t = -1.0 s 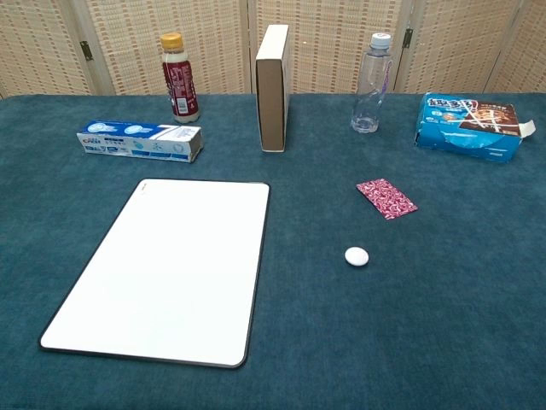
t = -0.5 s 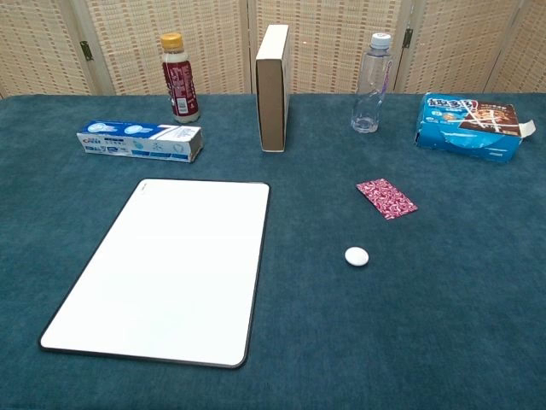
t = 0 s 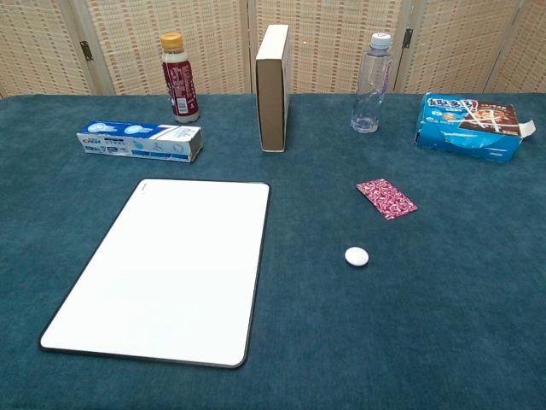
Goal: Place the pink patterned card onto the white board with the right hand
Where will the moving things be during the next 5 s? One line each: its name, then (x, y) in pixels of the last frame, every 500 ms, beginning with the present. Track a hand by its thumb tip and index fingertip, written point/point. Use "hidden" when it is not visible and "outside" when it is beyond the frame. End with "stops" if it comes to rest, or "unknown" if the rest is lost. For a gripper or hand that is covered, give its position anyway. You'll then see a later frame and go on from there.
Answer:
pink patterned card: (386, 198) (386, 198) (386, 198) (386, 198) (386, 198) (389, 198) (383, 197) (336, 200) (256, 216) (217, 233) (217, 234)
five-fingered robot hand: outside (501, 198)/(447, 127) (430, 214)/(384, 164) (419, 221)/(375, 176) (410, 220)/(365, 179) (410, 219)/(369, 181) (399, 216)/(362, 183) (353, 219)/(312, 186) (282, 234)/(231, 195) (262, 235)/(198, 179) (360, 232)/(305, 192)

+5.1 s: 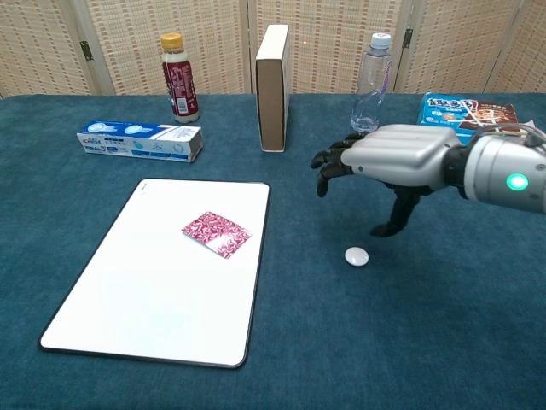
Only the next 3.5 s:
round white magnet: (357, 256) (357, 256) (357, 256) (353, 254) (334, 241) (258, 228) (228, 226) (224, 231)
five-fingered robot hand: (374, 231)/(321, 194) (382, 266)/(335, 233) (373, 272)/(337, 246) (362, 265)/(339, 248) (343, 252)/(322, 237) (266, 238)/(246, 223) (238, 233)/(214, 214) (253, 218)/(197, 171)

